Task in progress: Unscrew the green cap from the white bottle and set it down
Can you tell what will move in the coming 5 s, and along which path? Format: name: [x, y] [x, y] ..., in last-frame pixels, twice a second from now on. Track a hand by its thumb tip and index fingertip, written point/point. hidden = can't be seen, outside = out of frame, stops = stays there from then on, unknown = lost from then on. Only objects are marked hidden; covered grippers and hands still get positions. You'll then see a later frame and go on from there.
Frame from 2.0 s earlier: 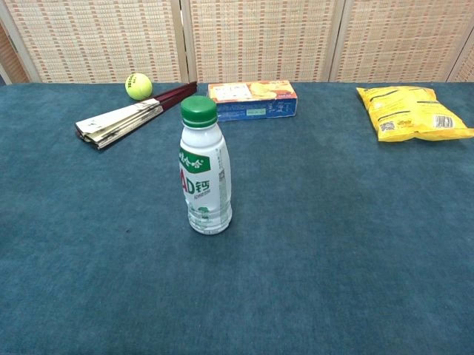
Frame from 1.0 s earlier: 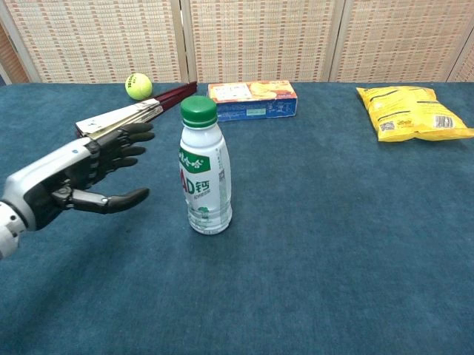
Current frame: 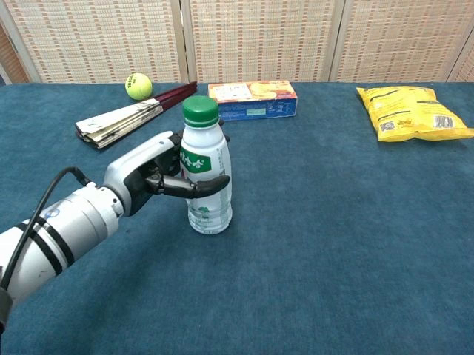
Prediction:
white bottle: [207, 177] [208, 179] [209, 179] [211, 178] [211, 179] [212, 180] [213, 180] [213, 182] stops
green bottle cap: [200, 109] [202, 110] [207, 110] [212, 107] [211, 108] [214, 110] [215, 111] [214, 115] [218, 121] stops
left hand: [228, 178]/[223, 122] [228, 175]/[226, 139] [232, 174]/[229, 144] [235, 171]/[231, 144] [234, 173]/[230, 145] [236, 175]/[233, 148] [237, 176]/[233, 149] [240, 180]/[236, 156] [244, 186]/[238, 167] [242, 189]/[236, 175] [240, 192]/[235, 177]
right hand: outside outside [439, 83]/[444, 30] [335, 105]/[292, 67] [298, 119]/[256, 87] [277, 132]/[241, 100] [264, 138]/[231, 105] [253, 142]/[219, 107] [242, 148]/[205, 112] [229, 155]/[188, 119] [261, 132]/[213, 84]

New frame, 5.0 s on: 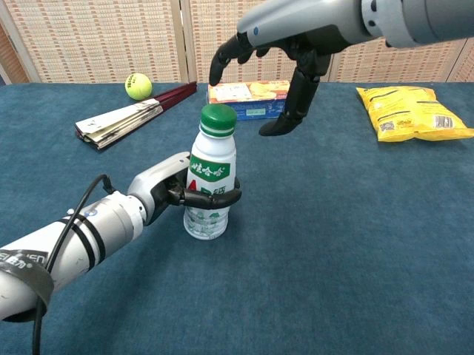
white bottle: [210, 185] [209, 182] [206, 181] [205, 180] [208, 181] [209, 181] [208, 180] [207, 179] [191, 169] [176, 168] [176, 160]
green bottle cap: [218, 118] [214, 113] [212, 110] [211, 108] [218, 111] [220, 112] [220, 110] [213, 109] [272, 178] [301, 217] [302, 217]
left hand: [240, 192]/[235, 177] [238, 192]/[232, 177] [235, 191]/[230, 176] [233, 191]/[228, 176] [235, 193]/[230, 179] [236, 194]/[230, 180] [236, 195]/[230, 180] [235, 194]/[229, 179] [220, 190]/[215, 175] [206, 191]/[201, 165] [207, 186]/[200, 142]
right hand: [261, 132]/[213, 84] [263, 148]/[214, 102] [263, 150]/[212, 102] [266, 139]/[221, 100] [241, 128]/[211, 102] [230, 124]/[209, 103] [222, 123]/[205, 104] [213, 125]/[195, 105] [273, 100]/[270, 87] [343, 116]/[336, 100] [363, 117]/[331, 90]

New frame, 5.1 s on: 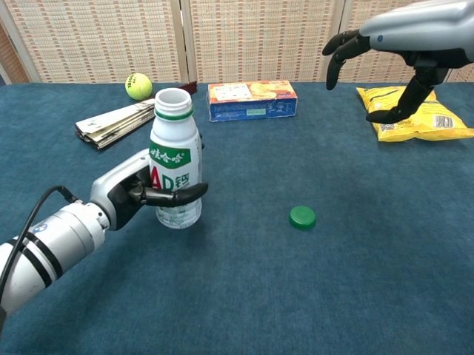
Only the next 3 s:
white bottle: [176, 159] [176, 163] [176, 173] [200, 159] [238, 147] [216, 186] [216, 191]
left hand: [207, 186]/[199, 137] [208, 189]/[201, 140] [206, 199]/[201, 154] [206, 185]/[200, 151] [208, 171]/[207, 147] [142, 143]/[151, 75] outside
right hand: [367, 118]/[330, 88] [372, 113]/[333, 82] [378, 118]/[332, 78] [385, 114]/[332, 61] [396, 108]/[338, 47] [438, 100]/[376, 30] outside

